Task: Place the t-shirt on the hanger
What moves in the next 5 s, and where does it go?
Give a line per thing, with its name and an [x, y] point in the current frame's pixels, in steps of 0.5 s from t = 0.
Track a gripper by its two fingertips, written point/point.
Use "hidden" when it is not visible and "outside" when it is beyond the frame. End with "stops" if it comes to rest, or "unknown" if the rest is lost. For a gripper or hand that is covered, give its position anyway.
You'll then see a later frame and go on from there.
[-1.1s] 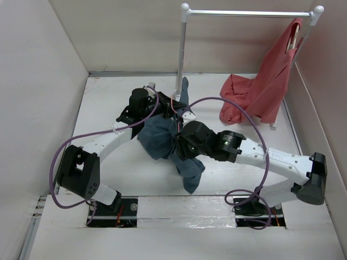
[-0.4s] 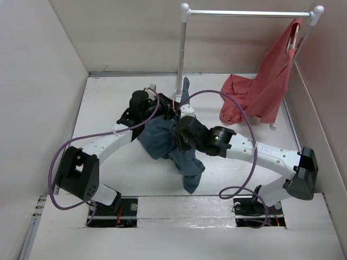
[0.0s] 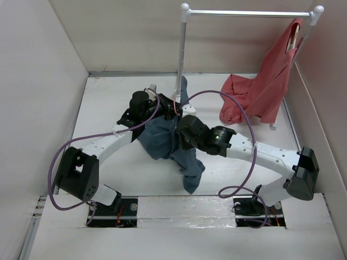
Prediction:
dark blue t-shirt: [172, 142] [177, 139] [182, 139] [184, 140] [185, 139] [192, 137] [194, 137] [195, 137] [195, 137] [194, 135] [204, 125]
pink wire hanger: [179, 116] [192, 114] [202, 120] [202, 123] [204, 122] [212, 118] [216, 117] [216, 116] [216, 116] [216, 116] [228, 96]
robot's left gripper: [187, 108]/[187, 106] [182, 106]/[187, 93] [168, 89]/[180, 79] [169, 87]/[181, 77] [178, 81]/[179, 80] [170, 85]/[175, 83] [177, 85]/[187, 88] [191, 88]/[197, 92] [195, 86]/[196, 87] [184, 76]/[185, 76] [180, 71]/[185, 71]
robot's right gripper: [180, 140]/[181, 139] [191, 133]/[191, 133] [201, 137]/[201, 137] [202, 141]/[202, 141] [203, 140]/[203, 140] [212, 136]/[212, 136] [215, 134]/[215, 134] [215, 134]/[215, 134] [215, 134]/[215, 134] [216, 135]/[216, 135] [226, 118]/[226, 118]

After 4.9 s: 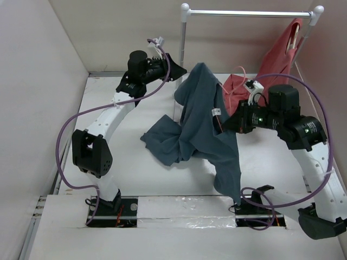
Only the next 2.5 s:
dark blue t-shirt: [199, 131] [223, 101] [236, 95] [240, 89] stops
pink wire hanger: [222, 106] [253, 61] [265, 49] [274, 45] stops
robot's left gripper: [182, 70]/[186, 70] [170, 77]/[175, 77] [166, 101]/[171, 102] [162, 104]/[167, 106] [161, 104]/[167, 106] [163, 104]/[169, 105]
robot's right gripper: [222, 125]/[222, 125] [245, 81]/[245, 81] [255, 62]/[255, 62] [260, 49]/[260, 49] [261, 53]/[261, 53] [261, 56]/[265, 59]

